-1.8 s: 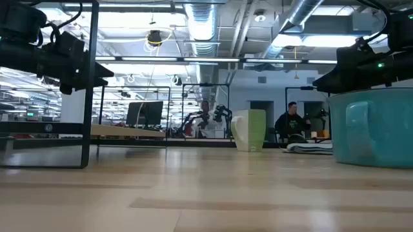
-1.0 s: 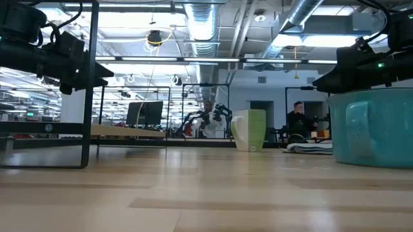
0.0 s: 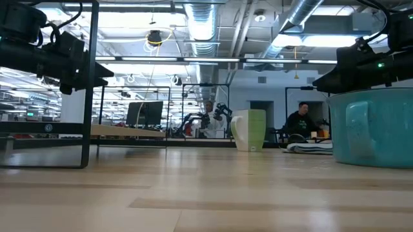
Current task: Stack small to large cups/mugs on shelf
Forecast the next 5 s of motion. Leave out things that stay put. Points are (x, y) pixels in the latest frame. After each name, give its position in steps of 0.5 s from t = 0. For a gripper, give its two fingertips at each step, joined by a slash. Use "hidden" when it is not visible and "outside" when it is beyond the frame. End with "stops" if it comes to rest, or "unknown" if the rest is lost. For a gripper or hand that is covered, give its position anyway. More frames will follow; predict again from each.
robot's right gripper: (313, 85)/(317, 90) (313, 85)/(317, 90) (313, 85)/(317, 90) (313, 85)/(317, 90) (313, 85)/(317, 90) (313, 86)/(318, 90) (314, 68)/(318, 76) outside/(320, 5) (288, 7)/(293, 13) (274, 9)/(277, 16) outside

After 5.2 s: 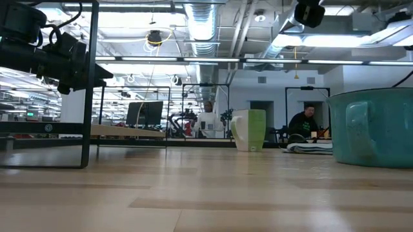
robot's right gripper: outside outside/(275, 7) outside/(290, 16) outside/(331, 16) (364, 20)/(375, 32) (359, 27)/(375, 35) (347, 27)/(372, 39) (315, 58)/(356, 77) (322, 80)/(358, 93) (343, 82)/(369, 90) (330, 79)/(378, 94)

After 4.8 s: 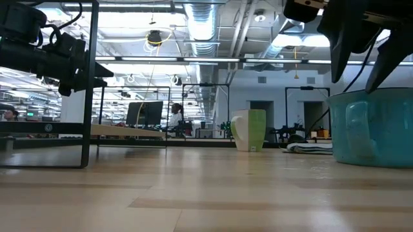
large teal mug: (378, 128) (378, 128) (377, 128) (375, 128) (375, 128) (379, 128) (382, 129) (383, 129) (380, 129) (376, 129) (369, 129)
robot's right gripper: (335, 81)/(371, 92) (341, 93)/(399, 105) (328, 120)/(380, 129) (347, 130)/(405, 136) (338, 130)/(391, 136) (371, 133)/outside (404, 130)/outside (402, 131)/outside (402, 132)/outside (394, 129)/outside (388, 129)/(404, 129)

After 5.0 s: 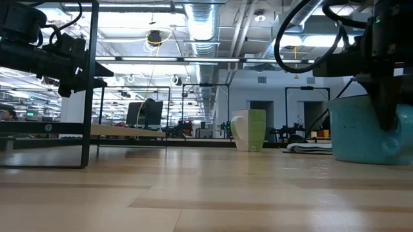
large teal mug: (372, 130) (324, 124) (276, 118) (229, 84) (195, 47) (172, 49) (152, 62) (139, 84) (136, 98) stops
robot's left gripper: (107, 85)/(113, 76) (107, 85)/(113, 76) (106, 85)/(112, 77) (104, 87)/(111, 79) (105, 87)/(112, 78) (105, 87)/(112, 79) (105, 88)/(112, 80) (106, 89)/(112, 81) (106, 92)/(113, 84) (107, 89)/(114, 81) (111, 67)/(116, 58)
robot's right gripper: (388, 129)/(404, 129) (353, 131)/(363, 130) (292, 123)/(298, 123) (243, 84)/(247, 86) (206, 50)/(210, 53) (186, 47)/(189, 52) (165, 68)/(169, 71) (158, 90)/(162, 92) (147, 98)/(151, 100) (149, 101)/(153, 103) (149, 101)/(153, 103)

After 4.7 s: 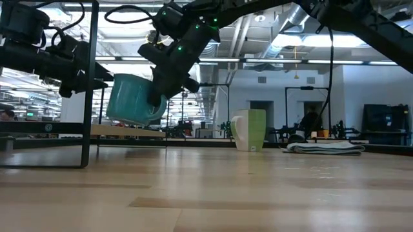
large teal mug: (135, 100) (135, 99) (136, 99) (136, 98) (134, 98) (138, 103) (136, 105) (133, 108) (132, 109) (134, 108) (135, 108)
robot's left gripper: (108, 84)/(115, 76) (109, 52)/(114, 43) (107, 56)/(112, 47) stops
robot's right gripper: (149, 101)/(153, 103) (149, 101)/(153, 103) (149, 101)/(153, 103) (150, 100)/(154, 102) (150, 103)/(153, 104) (153, 106)/(156, 107) (150, 117)/(153, 118) (149, 120)/(152, 121) (146, 114)/(151, 115) (149, 105)/(153, 106) (149, 106)/(154, 107)

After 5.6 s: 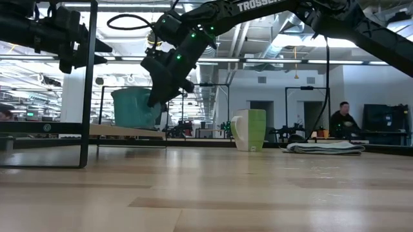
large teal mug: (136, 108) (134, 108) (133, 108) (129, 107) (123, 106) stops
robot's right gripper: (148, 106)/(153, 107) (146, 104)/(151, 105) (147, 105)/(152, 107) (142, 105)/(146, 106) (143, 105)/(147, 106) (140, 103)/(145, 105) (139, 103)/(146, 105) (149, 108)/(156, 108) stops

